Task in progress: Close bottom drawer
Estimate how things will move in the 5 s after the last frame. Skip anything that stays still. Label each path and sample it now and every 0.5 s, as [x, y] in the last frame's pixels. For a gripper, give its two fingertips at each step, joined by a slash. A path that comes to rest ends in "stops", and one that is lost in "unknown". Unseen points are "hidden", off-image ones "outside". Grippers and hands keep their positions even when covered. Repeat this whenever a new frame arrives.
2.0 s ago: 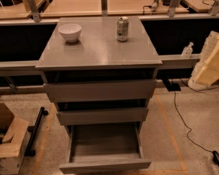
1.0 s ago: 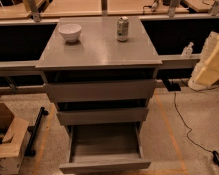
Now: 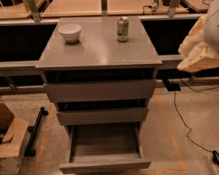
robot gripper: [178, 68]/[179, 51] [175, 71]/[176, 64] [166, 99]/[167, 94] [160, 109]/[160, 104] [156, 116]/[157, 112] [154, 122]/[155, 118] [151, 129]/[151, 125] [150, 132]/[151, 129] [150, 139]/[151, 136] [148, 143]/[149, 140] [147, 145]/[148, 142]

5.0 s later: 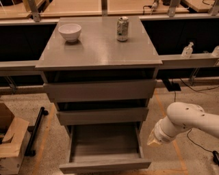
gray wooden drawer: [105, 148] [105, 148] [105, 148] [105, 148] [105, 148] [105, 147] [104, 146] [104, 145] [104, 143] [104, 139] [104, 135]
robot gripper: [147, 145]/[148, 142] [146, 149]/[147, 146] [143, 157]/[144, 154] [142, 158]/[143, 156] [141, 161]/[141, 158] [140, 166]/[140, 163] [139, 171]/[139, 169] [139, 171]/[139, 168] [138, 170]/[137, 168] [136, 163]/[135, 161] [134, 157]/[133, 154]

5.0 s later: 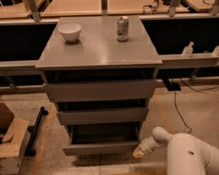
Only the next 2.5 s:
gray wooden drawer: [104, 135] [103, 128] [103, 128] [103, 126] [103, 125] [103, 124]
robot gripper: [134, 157]/[133, 154] [129, 148]/[128, 146] [128, 145]/[127, 143] [125, 144]/[124, 141] [125, 140]/[124, 138] [126, 136]/[125, 134]

